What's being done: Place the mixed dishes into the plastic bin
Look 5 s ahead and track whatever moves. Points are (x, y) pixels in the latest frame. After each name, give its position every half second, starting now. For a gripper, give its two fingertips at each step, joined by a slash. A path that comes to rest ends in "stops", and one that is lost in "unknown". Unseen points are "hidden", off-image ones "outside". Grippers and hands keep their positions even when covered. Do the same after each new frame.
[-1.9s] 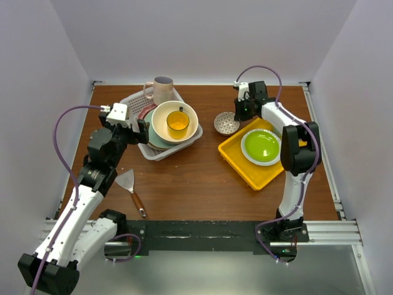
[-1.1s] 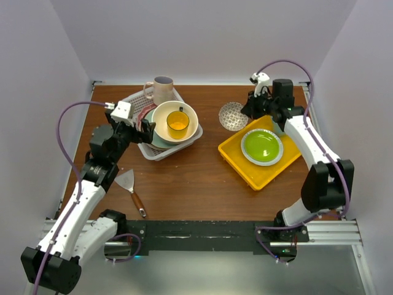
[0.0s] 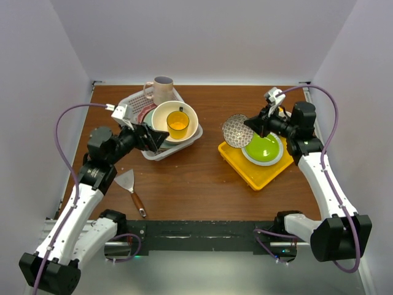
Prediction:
small patterned bowl: (238, 131) (238, 131) (238, 131) (238, 131) (238, 131) (238, 131) (238, 131) (237, 131) (237, 130) (222, 129) (200, 117)
robot's left gripper: (151, 127)/(168, 132) (182, 135)/(201, 143) (193, 138)/(217, 147) (197, 135)/(221, 144) (201, 135)/(226, 143) (207, 132)/(231, 141) (214, 130)/(227, 134) (219, 127)/(224, 128) (221, 124)/(221, 124) (203, 125)/(203, 125) (187, 113)/(187, 113)
robot's right gripper: (245, 121)/(246, 121) (245, 121)/(246, 121) (246, 121)/(246, 121) (246, 121)/(246, 121) (246, 121)/(246, 121) (246, 121)/(246, 121) (246, 121)/(246, 120) (245, 122)/(246, 121) (244, 120)/(244, 120) (236, 131)/(242, 120) (236, 135)/(242, 120)

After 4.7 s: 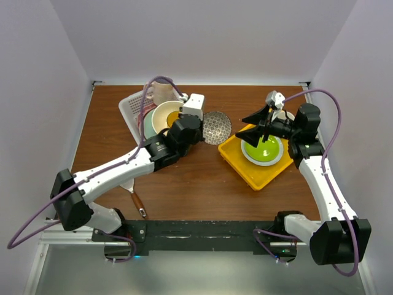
small patterned bowl: (216, 128) (191, 111) (163, 102) (140, 97) (136, 98) (137, 100) (138, 103) stops
robot's left gripper: (201, 122)/(201, 122) (178, 109)/(179, 109) (147, 99)/(148, 99) (126, 101)/(126, 101) (128, 110)/(128, 110) (127, 107)/(127, 107) (128, 110)/(128, 110) (126, 110)/(129, 108) (114, 108)/(127, 97) (106, 112)/(123, 98) (118, 114)/(136, 109)
robot's right gripper: (236, 133)/(242, 119) (236, 135)/(242, 120) (236, 135)/(243, 119) (236, 135)/(243, 119) (236, 134)/(244, 118) (236, 135)/(243, 118) (236, 134)/(244, 118) (236, 134)/(244, 118) (238, 134)/(246, 119) (242, 132)/(251, 117) (246, 130)/(257, 116)

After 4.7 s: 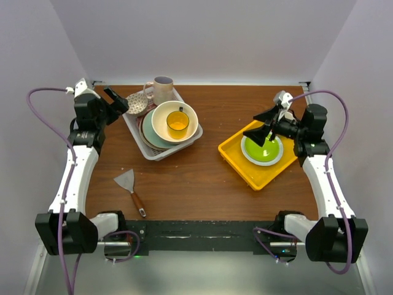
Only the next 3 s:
robot's left gripper: (109, 113)/(126, 101) (123, 114)/(141, 113) (133, 124)/(150, 126) (133, 125)/(151, 129) stops
robot's right gripper: (244, 132)/(253, 117) (246, 130)/(258, 115) (250, 126)/(265, 113) (257, 119)/(276, 108) (265, 113)/(287, 107) (269, 113)/(293, 107) (275, 111)/(300, 108)

